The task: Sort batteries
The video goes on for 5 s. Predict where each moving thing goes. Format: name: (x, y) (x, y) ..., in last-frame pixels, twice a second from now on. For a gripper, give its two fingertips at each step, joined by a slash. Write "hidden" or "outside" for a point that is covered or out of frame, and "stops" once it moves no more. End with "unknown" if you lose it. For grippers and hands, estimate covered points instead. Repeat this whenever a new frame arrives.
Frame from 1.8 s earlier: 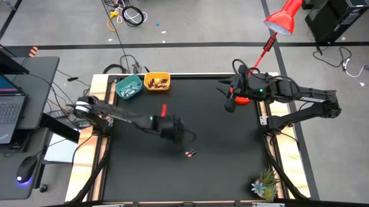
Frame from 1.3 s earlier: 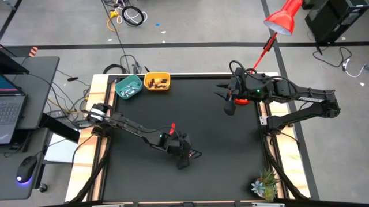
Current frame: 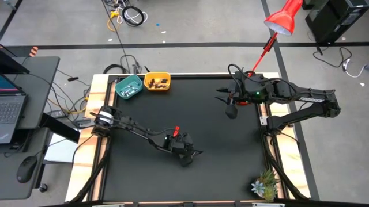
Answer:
left gripper: (190, 151)/(188, 154) (186, 139)/(185, 141) (167, 101)/(167, 104) (156, 79)/(158, 82) (162, 87)/(164, 93) (175, 109)/(174, 115) (185, 133)/(184, 138) (194, 151)/(192, 155) (193, 143)/(192, 146) (189, 124)/(189, 127) (174, 103)/(174, 107)
right gripper: (216, 90)/(214, 97) (215, 89)/(214, 96) (216, 87)/(214, 94) (216, 84)/(214, 90) (215, 82)/(213, 87) (213, 85)/(211, 91) (212, 87)/(210, 93) (211, 89)/(209, 95) (212, 87)/(210, 94) (211, 86)/(210, 92) (207, 83)/(205, 89)

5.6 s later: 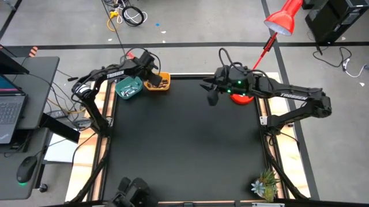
left gripper: (155, 79)/(157, 83) (153, 77)/(156, 83) (154, 88)/(157, 94) (150, 98)/(153, 104) (142, 102)/(145, 108) (141, 107)/(144, 112) (145, 110)/(147, 116) (145, 111)/(146, 117) (145, 110)/(146, 116) (144, 109)/(146, 116) (143, 107)/(144, 114)
right gripper: (202, 79)/(199, 85) (212, 81)/(210, 85) (225, 88)/(224, 92) (232, 94)/(231, 98) (237, 98)/(236, 101) (237, 99)/(235, 102) (232, 98)/(231, 101) (234, 98)/(232, 100) (234, 98)/(232, 100) (234, 99)/(233, 101) (234, 103)/(233, 105)

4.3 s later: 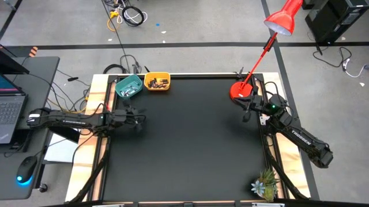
left gripper: (145, 109)/(146, 116) (143, 108)/(145, 115) (142, 107)/(143, 113) (139, 104)/(140, 109) (136, 101)/(137, 104) stops
right gripper: (234, 98)/(232, 100) (234, 101)/(233, 104) (235, 105)/(234, 107) (235, 108)/(234, 110) stops

